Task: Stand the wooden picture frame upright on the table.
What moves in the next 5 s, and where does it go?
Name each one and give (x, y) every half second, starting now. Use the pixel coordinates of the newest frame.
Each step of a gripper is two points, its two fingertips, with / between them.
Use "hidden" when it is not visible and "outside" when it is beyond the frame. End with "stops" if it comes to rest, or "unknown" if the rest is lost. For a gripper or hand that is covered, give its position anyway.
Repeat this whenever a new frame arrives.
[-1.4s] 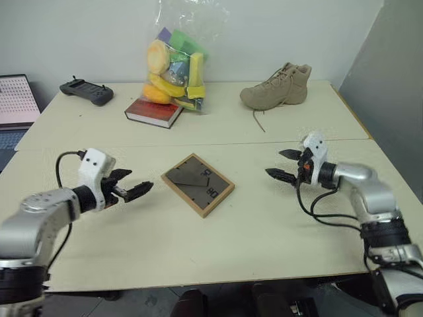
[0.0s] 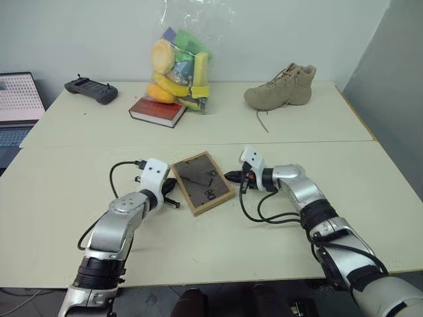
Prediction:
wooden picture frame: (202, 183) (222, 185) (226, 186) (219, 194) (233, 200) (232, 200) (228, 201) (214, 205) (213, 201) (213, 172) (212, 158)
left gripper: (176, 180)/(174, 179) (198, 186)/(197, 184) (203, 186)/(201, 185) (198, 190)/(197, 188) (206, 206)/(204, 204) (194, 217)/(192, 215) (202, 223)/(200, 225) (224, 218)/(218, 224) (219, 217)/(216, 222) (218, 193)/(215, 198) (216, 182)/(213, 187)
right gripper: (224, 176)/(226, 174) (233, 188)/(235, 186) (243, 181)/(245, 179) (243, 190)/(244, 188) (250, 185)/(252, 184) (257, 191)/(258, 189) (247, 192)/(249, 191) (235, 195)/(236, 194) (243, 193)/(245, 192) (219, 166)/(225, 152) (199, 160)/(207, 135)

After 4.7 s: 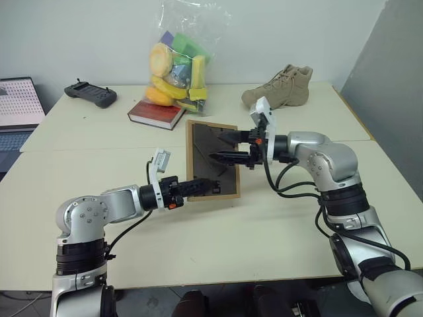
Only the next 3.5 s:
wooden picture frame: (213, 160) (212, 164) (215, 177) (220, 183) (221, 184) (218, 171) (214, 157) (211, 149)
left gripper: (217, 183)/(214, 188) (215, 187)/(212, 192) (216, 198)/(212, 202) (219, 201)/(216, 206) (219, 194)/(215, 209) (213, 194)/(200, 198) (206, 194)/(185, 188) (196, 192)/(171, 178)
right gripper: (209, 156)/(217, 136) (218, 164)/(225, 137) (243, 156)/(245, 150) (233, 144)/(231, 166) (225, 157)/(228, 168) (220, 166)/(224, 169) (215, 176)/(219, 169) (223, 183)/(233, 168)

